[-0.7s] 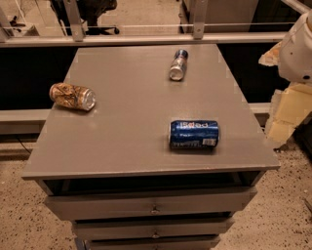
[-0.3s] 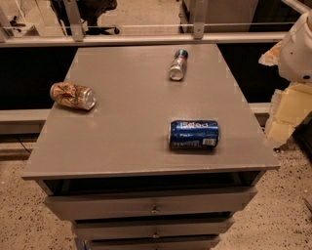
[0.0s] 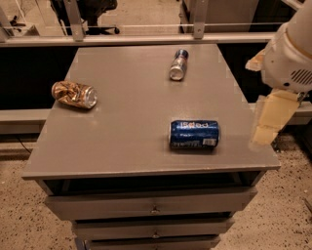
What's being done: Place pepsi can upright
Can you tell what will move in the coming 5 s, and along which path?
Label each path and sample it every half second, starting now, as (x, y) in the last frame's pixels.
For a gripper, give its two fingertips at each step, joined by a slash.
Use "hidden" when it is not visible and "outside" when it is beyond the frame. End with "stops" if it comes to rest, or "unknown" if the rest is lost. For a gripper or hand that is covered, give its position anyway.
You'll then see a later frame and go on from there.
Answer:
blue Pepsi can: (194, 135) (194, 135) (194, 135) (194, 135) (194, 135) (193, 134) (186, 126) (177, 115) (164, 111) (148, 113) (136, 115)
robot gripper with yellow fingers: (254, 148)/(247, 66) (228, 156)/(222, 79) (206, 161)/(203, 90) (190, 164)/(189, 99) (181, 164)/(182, 104) (177, 156)/(181, 118) (169, 142)/(174, 114) (159, 126)/(164, 99) (145, 118)/(151, 93) (130, 117)/(138, 91) (119, 118)/(128, 92)

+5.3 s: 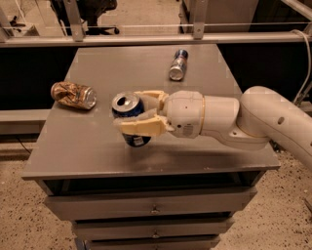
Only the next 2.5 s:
blue Pepsi can: (131, 120) (130, 124) (132, 126) stops
robot gripper with yellow fingers: (116, 124)/(124, 97) (116, 128)/(123, 101) (118, 131)/(125, 104) (123, 141)/(134, 101) (151, 150)/(159, 94) (175, 151)/(179, 89)

